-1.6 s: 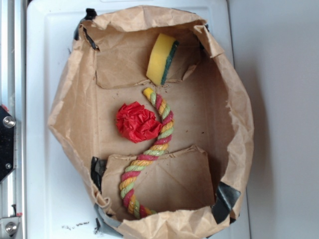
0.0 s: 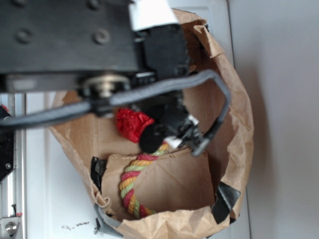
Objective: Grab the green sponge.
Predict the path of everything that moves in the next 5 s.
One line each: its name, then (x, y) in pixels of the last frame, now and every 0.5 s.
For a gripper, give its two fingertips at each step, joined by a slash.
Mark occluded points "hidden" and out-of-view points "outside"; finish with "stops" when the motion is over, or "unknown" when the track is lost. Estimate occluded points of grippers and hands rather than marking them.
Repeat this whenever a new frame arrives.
red crumpled paper ball: (137, 122) (137, 122) (137, 122) (137, 122) (137, 121) (137, 120) (130, 119) (116, 118) stops
black robot gripper: (162, 127)/(147, 32) (170, 117)/(155, 37) (161, 111)/(148, 38) (148, 106)/(136, 40) (144, 105)/(133, 43) (144, 106)/(133, 45) (148, 103)/(137, 45) (159, 97)/(148, 43) (173, 89)/(166, 39) (188, 83)/(186, 36) (192, 85)/(189, 38)

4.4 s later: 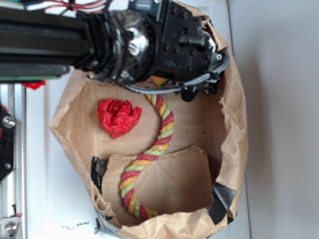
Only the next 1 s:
black robot gripper: (187, 83)/(185, 36) (191, 84)/(189, 38) (147, 100)/(135, 50)

